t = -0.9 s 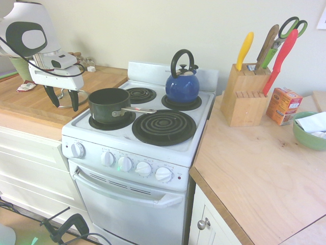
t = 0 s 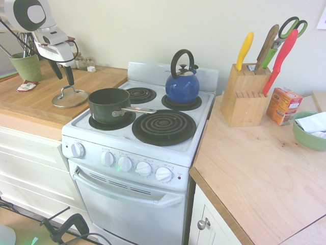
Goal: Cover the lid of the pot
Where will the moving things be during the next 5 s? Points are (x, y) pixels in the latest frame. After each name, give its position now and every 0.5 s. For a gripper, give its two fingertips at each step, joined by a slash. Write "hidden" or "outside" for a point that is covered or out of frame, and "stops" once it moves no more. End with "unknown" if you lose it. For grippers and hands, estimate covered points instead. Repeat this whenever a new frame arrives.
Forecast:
glass pot lid: (70, 97) (70, 97) (70, 97) (70, 98) (71, 98) (71, 98) (71, 92) (80, 74) (92, 80) (104, 93) (106, 94)
gripper: (71, 83)/(61, 78) (69, 92)/(62, 87) (74, 95)/(67, 91) (72, 96)/(66, 92) (69, 96)/(66, 93) (67, 95)/(67, 94) (69, 86)/(69, 86) (79, 65)/(79, 65) (99, 80)/(99, 80) (103, 87)/(103, 87) (105, 88)/(105, 88)

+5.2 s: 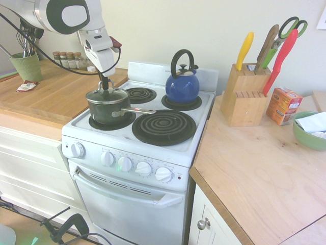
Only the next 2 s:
gripper: (106, 88)/(106, 88) (107, 85)/(107, 85) (106, 86)/(106, 86) (104, 89)/(104, 89) (98, 89)/(98, 89)

